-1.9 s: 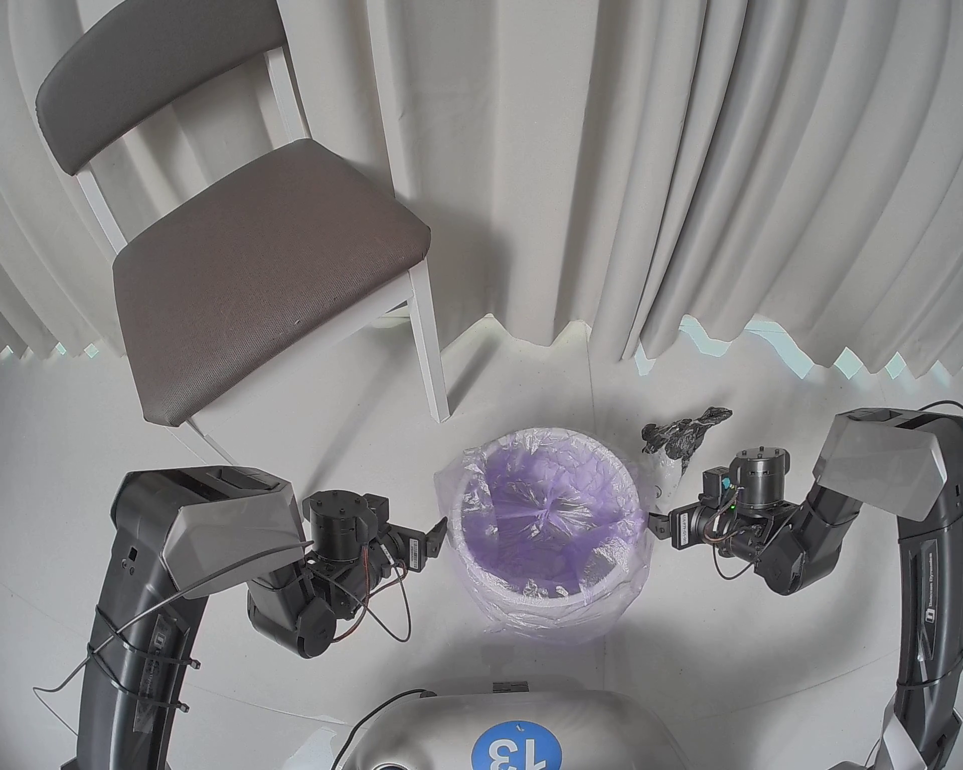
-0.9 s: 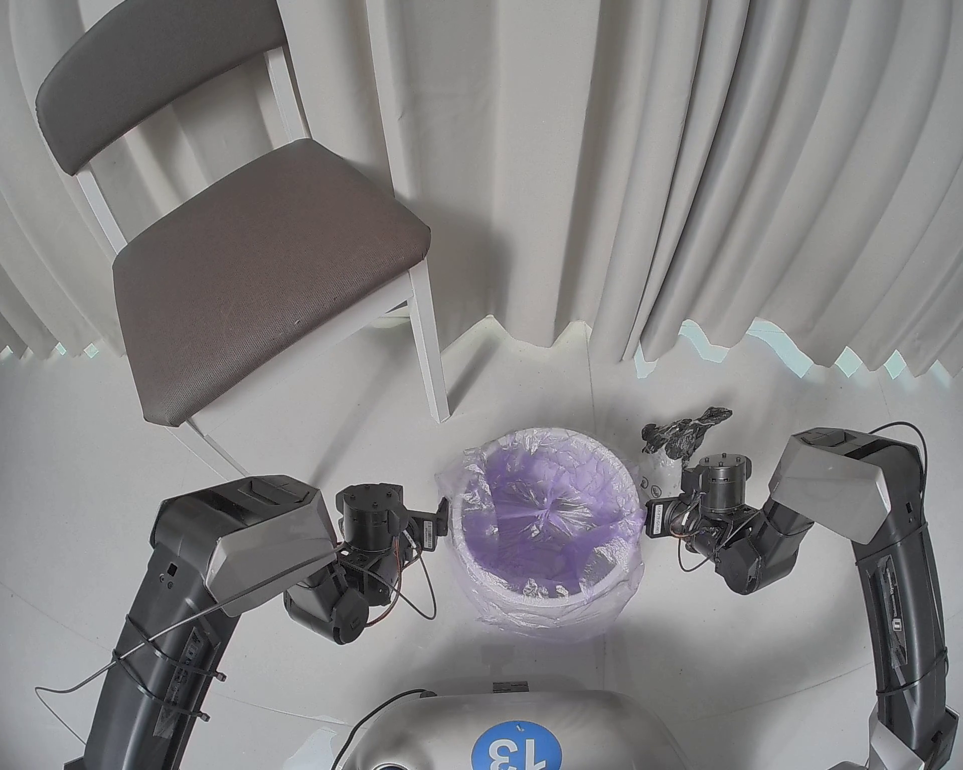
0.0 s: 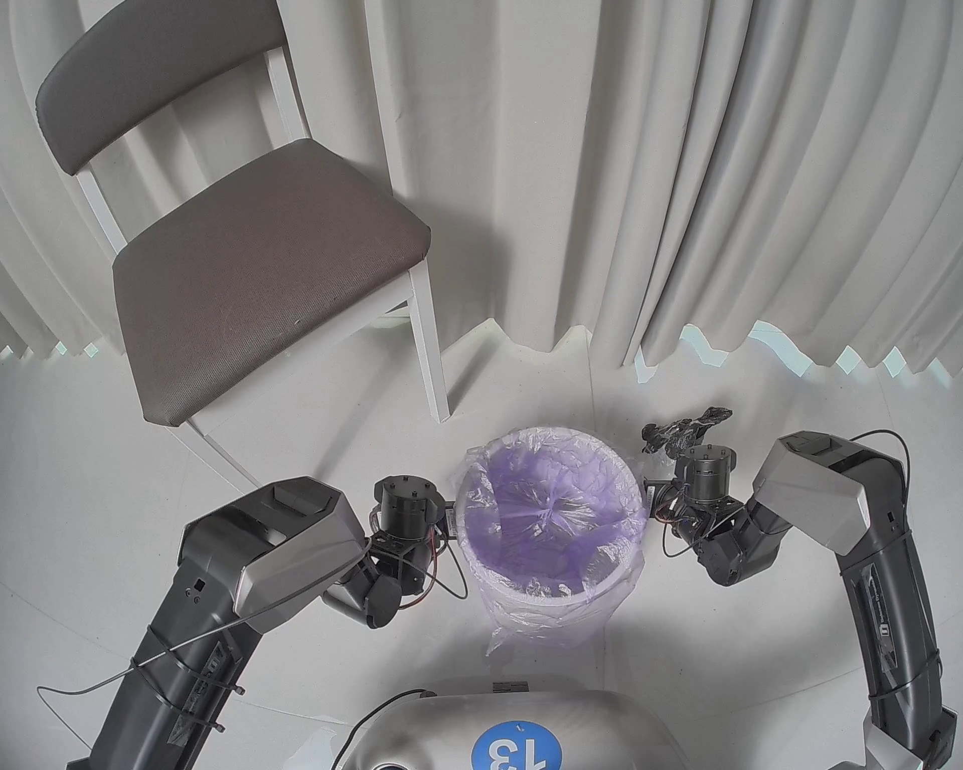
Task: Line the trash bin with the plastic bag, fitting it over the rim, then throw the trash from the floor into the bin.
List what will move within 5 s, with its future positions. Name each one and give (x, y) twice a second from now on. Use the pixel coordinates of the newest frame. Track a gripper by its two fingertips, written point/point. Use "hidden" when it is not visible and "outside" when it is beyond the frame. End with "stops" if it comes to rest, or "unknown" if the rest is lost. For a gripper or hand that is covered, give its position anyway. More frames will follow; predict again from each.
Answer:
white trash bin: (549, 522) (551, 521) (552, 520) (552, 520) (552, 520) (552, 520) (541, 525) (523, 531) stops
purple plastic bag: (549, 531) (551, 530) (552, 529) (551, 529) (551, 529) (551, 529) (540, 533) (525, 539) stops
robot's left gripper: (400, 497)/(463, 495) (402, 494)/(464, 490) (393, 496)/(456, 492) (385, 501)/(449, 504) (375, 507)/(438, 524) (367, 503)/(430, 522) (361, 498)/(424, 519) (366, 491)/(429, 517) (365, 496)/(426, 524) stops
robot's right gripper: (627, 480)/(682, 482) (629, 489)/(684, 491) (632, 514)/(687, 508) (637, 511)/(694, 498) (653, 501)/(709, 489) (668, 479)/(724, 468) (637, 487)/(699, 471) (610, 487)/(677, 467) (562, 523)/(630, 487) (546, 544)/(602, 491) (566, 547)/(612, 486)

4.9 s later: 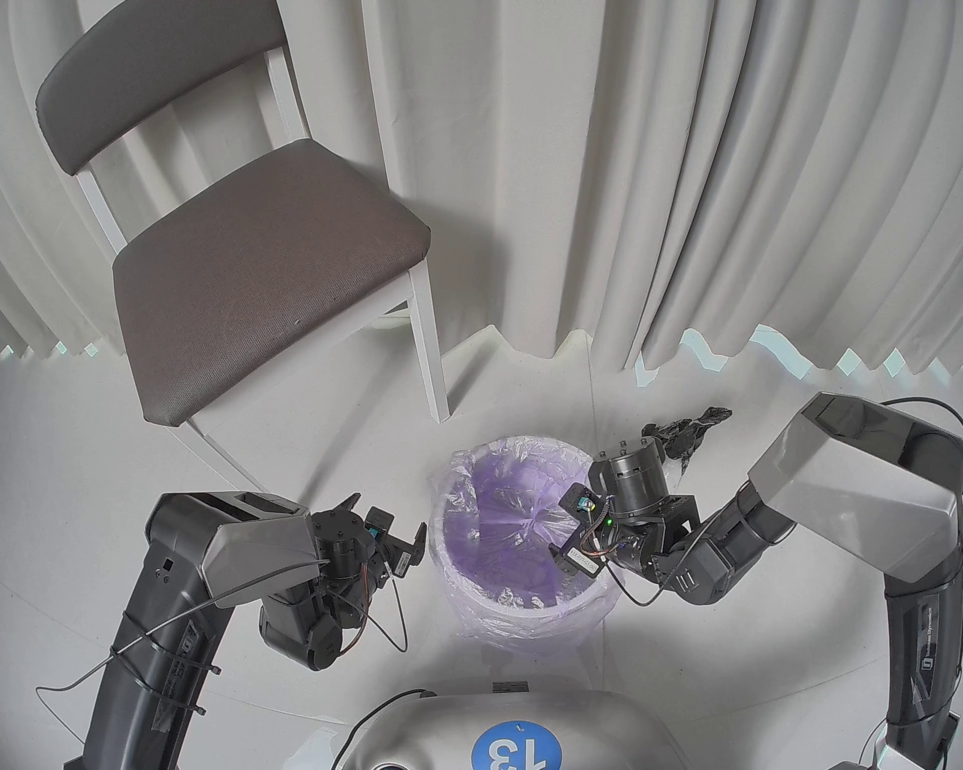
robot's left gripper: (363, 499)/(423, 529) (363, 498)/(423, 528) (363, 498)/(423, 528) (363, 497)/(423, 528) (363, 497)/(423, 528) (360, 493)/(420, 522) (359, 495)/(419, 524) (347, 471)/(407, 501) (329, 464)/(389, 496) (363, 443)/(421, 474) (391, 441)/(445, 474)
robot's right gripper: (557, 545)/(604, 485) (582, 546)/(626, 481) (616, 567)/(657, 500) (620, 568)/(662, 501) (606, 556)/(650, 496) (601, 545)/(646, 494) (626, 549)/(675, 498) (667, 512)/(726, 468) (705, 490)/(769, 457) (719, 481)/(784, 455) (722, 503)/(786, 474)

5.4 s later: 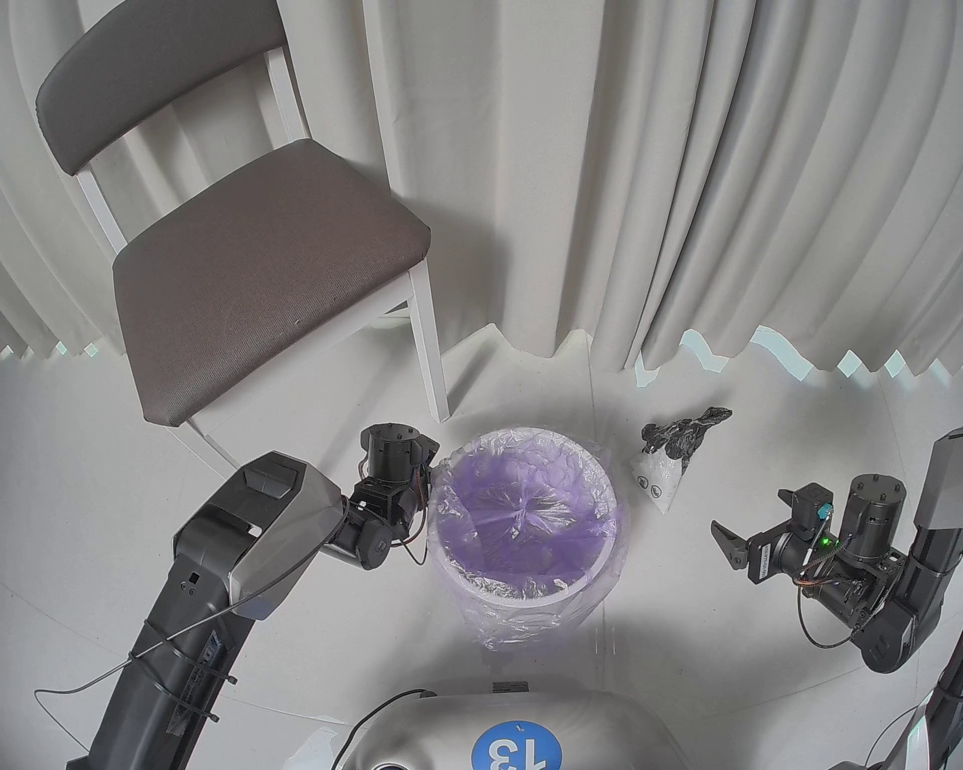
robot's left gripper: (395, 440)/(447, 472) (340, 437)/(394, 469) (361, 445)/(401, 493) (403, 481)/(428, 537) (422, 484)/(441, 531) (425, 501)/(426, 503) (429, 492)/(430, 494) (436, 505)/(441, 516) (383, 495)/(410, 547) (334, 471)/(374, 524) (327, 458)/(371, 514)
robot's right gripper: (714, 528)/(777, 499) (705, 547)/(768, 516) (699, 570)/(760, 537) (680, 591)/(734, 549) (684, 592)/(738, 551) (684, 594)/(737, 552) (681, 586)/(734, 546) (673, 578)/(725, 542) (676, 594)/(720, 541) (645, 559)/(683, 506) (604, 561)/(634, 503)

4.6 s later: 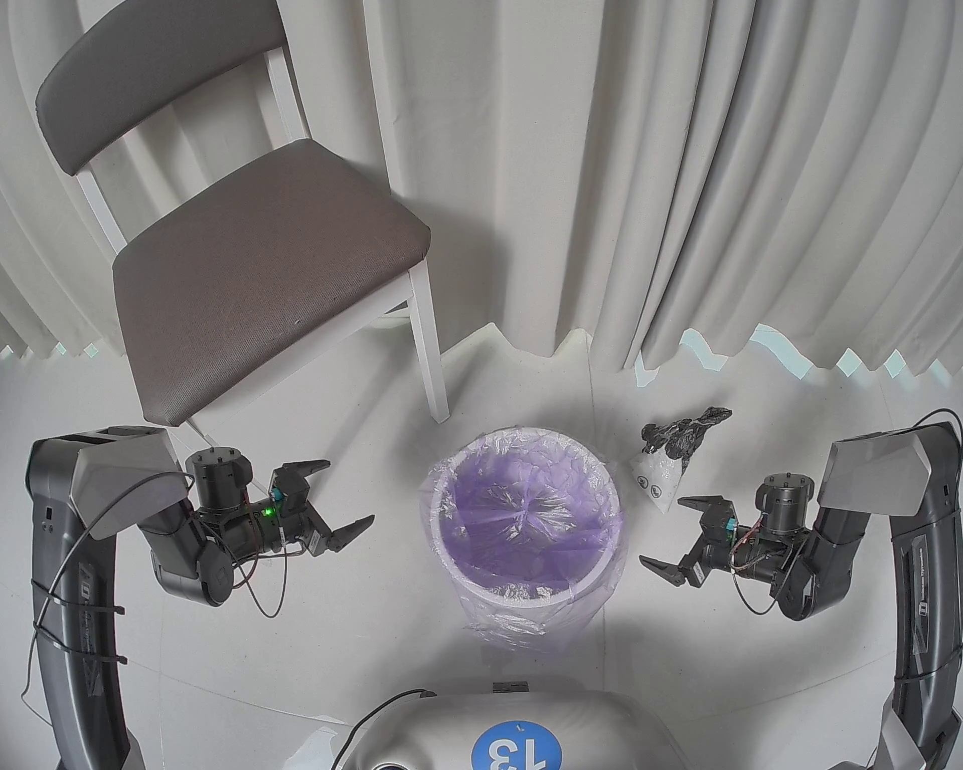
robot's left gripper: (328, 465)/(370, 518) (329, 461)/(372, 516) (326, 469)/(371, 524) (332, 475)/(377, 530) (341, 482)/(386, 537) (344, 483)/(392, 538) (365, 467)/(419, 516) (353, 440)/(418, 480) (328, 432)/(399, 466) (310, 451)/(383, 483) (294, 461)/(368, 489)
robot's right gripper: (636, 558)/(672, 505) (602, 562)/(630, 504) (609, 534)/(611, 531) (609, 523)/(610, 520) (601, 558)/(622, 503) (624, 510)/(663, 463) (678, 461)/(733, 441) (745, 422)/(807, 412) (755, 367)/(822, 356) (703, 348)/(766, 346) (645, 404)/(704, 411)

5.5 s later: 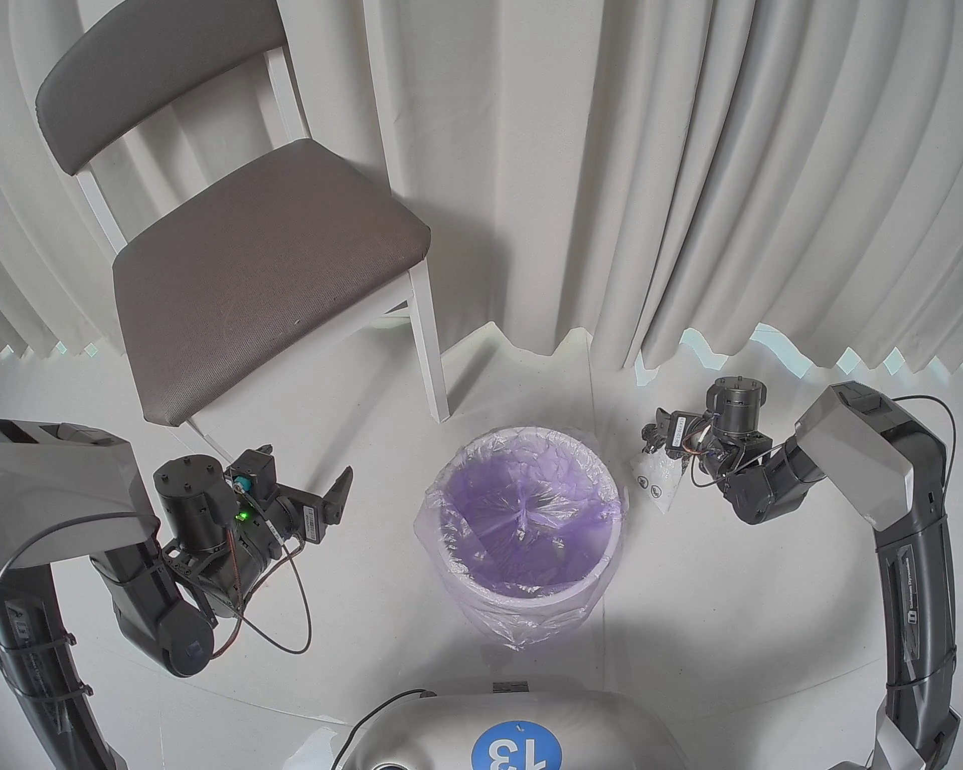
crumpled black and white plastic wrapper: (674, 453) (674, 453) (673, 454) (673, 456) (679, 449) (686, 443) (704, 404) (728, 343) (725, 300) (676, 313) (614, 378)
robot's left gripper: (274, 453)/(349, 477) (274, 455)/(349, 479) (279, 449)/(354, 474) (294, 446)/(371, 472) (296, 451)/(373, 478) (304, 449)/(383, 478) (305, 449)/(385, 479) (299, 454)/(381, 483) (300, 447)/(383, 477) (296, 457)/(381, 485) (283, 480)/(371, 502)
robot's right gripper: (662, 413)/(718, 423) (665, 422)/(719, 434) (664, 425)/(716, 441) (658, 435)/(708, 451) (678, 448)/(684, 450) (689, 446)/(692, 447) (718, 385)/(721, 386) (745, 328)/(748, 329) (742, 294)/(745, 295) (685, 296)/(688, 297) (599, 427)/(603, 426)

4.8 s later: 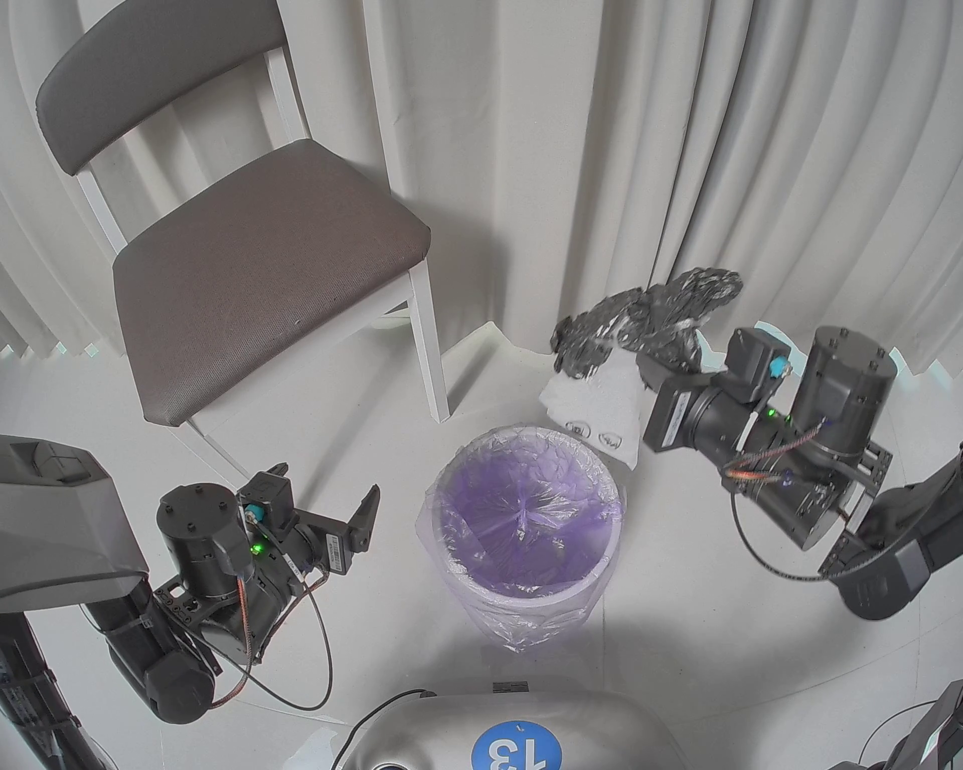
crumpled black and white plastic wrapper: (629, 358) (593, 407) (556, 457) (539, 485) (534, 500) (531, 504) (531, 494) (531, 484) (537, 499) (540, 487) (521, 504)
robot's left gripper: (288, 475)/(375, 498) (268, 458)/(359, 478) (275, 454)/(370, 479) (278, 453)/(374, 479) (280, 455)/(375, 480) (274, 451)/(370, 475) (279, 454)/(374, 479) stops
robot's right gripper: (630, 373)/(634, 373) (565, 487)/(570, 486) (547, 487)/(551, 486) (546, 498)/(550, 497) (537, 511)/(541, 510) (539, 509)/(542, 508) (538, 501)/(542, 500) (534, 482)/(537, 481) (544, 503)/(547, 502) (548, 494)/(551, 492) (515, 496)/(584, 465)

